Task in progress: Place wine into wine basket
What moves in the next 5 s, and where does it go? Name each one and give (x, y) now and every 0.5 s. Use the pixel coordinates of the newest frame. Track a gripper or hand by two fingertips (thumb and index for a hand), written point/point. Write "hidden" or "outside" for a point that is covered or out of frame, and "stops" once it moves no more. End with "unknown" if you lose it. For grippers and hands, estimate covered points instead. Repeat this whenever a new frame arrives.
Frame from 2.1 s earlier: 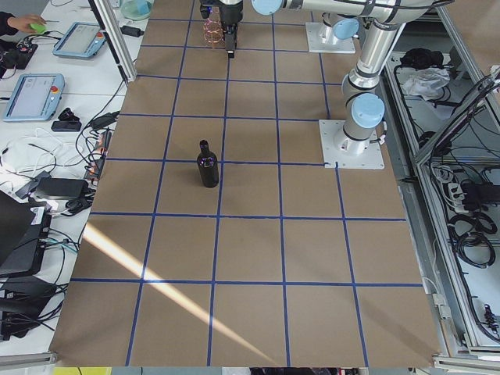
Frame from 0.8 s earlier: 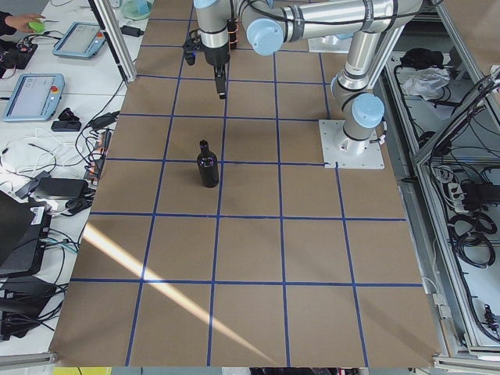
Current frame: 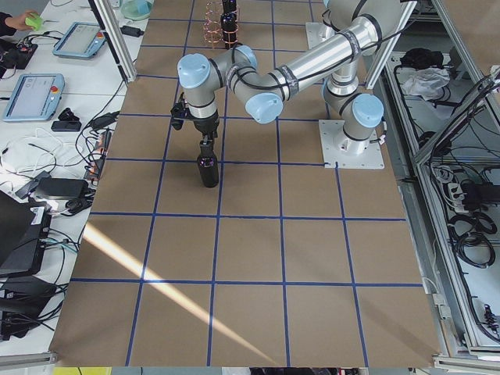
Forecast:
dark wine bottle: (208, 166) (208, 166) (209, 159) (213, 138) (217, 117) (228, 92) (239, 76) (249, 75) (260, 76) (268, 78) (269, 79)
person's hand: (33, 27)/(40, 16) (35, 28)/(42, 15) (36, 25)/(43, 13) (35, 17)/(40, 8) (34, 9)/(37, 3) (38, 12)/(46, 5) (42, 16)/(53, 8) stops
robot's left gripper: (213, 156)/(216, 137) (204, 155)/(208, 138) (205, 152)/(207, 145) (205, 144)/(207, 137) (213, 106)/(214, 100) (224, 71)/(225, 65) (242, 60)/(243, 55) (254, 57)/(254, 52) (269, 60)/(268, 54) (269, 63)/(268, 58) (270, 65)/(268, 59)
robot's right gripper: outside outside outside outside outside outside outside outside outside outside (243, 5)/outside

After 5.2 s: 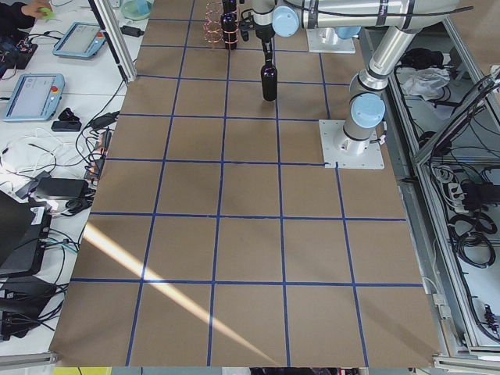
robot's left gripper: (269, 64)/(268, 59) (268, 63)/(267, 58) (268, 64)/(266, 53) (260, 60)/(257, 45) (244, 73)/(241, 55) (245, 71)/(242, 53) (248, 71)/(244, 53) stops
robot's right gripper: (243, 3)/outside outside outside outside outside outside (267, 28)/(268, 15) (269, 46)/(271, 33) (270, 56)/(272, 44) (270, 63)/(272, 50) (269, 66)/(270, 55)

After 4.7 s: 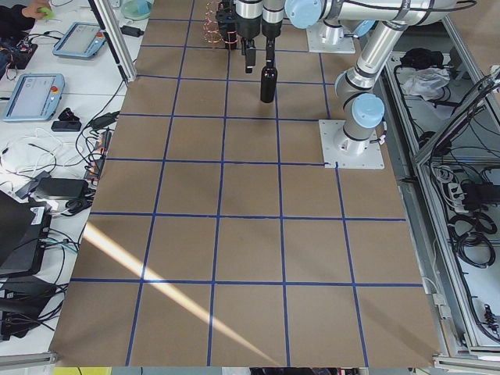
dark wine bottle: (268, 80) (268, 80) (268, 80) (268, 80) (267, 71) (265, 46) (263, 21) (256, 6) (251, 2) hidden hidden
robot's left gripper: (249, 73)/(245, 56) (249, 73)/(245, 56) (249, 73)/(245, 56) (249, 73)/(245, 56) (249, 73)/(245, 56) (249, 73)/(246, 56) (251, 65)/(248, 49) (245, 61)/(242, 46) (240, 59)/(237, 44) (242, 59)/(240, 44) (238, 59)/(236, 44)
robot's right gripper: (270, 65)/(271, 52) (269, 67)/(271, 56) (271, 67)/(272, 58) (271, 67)/(272, 58) (271, 66)/(272, 61) (270, 51)/(271, 47) (268, 6)/(268, 2) outside outside outside outside

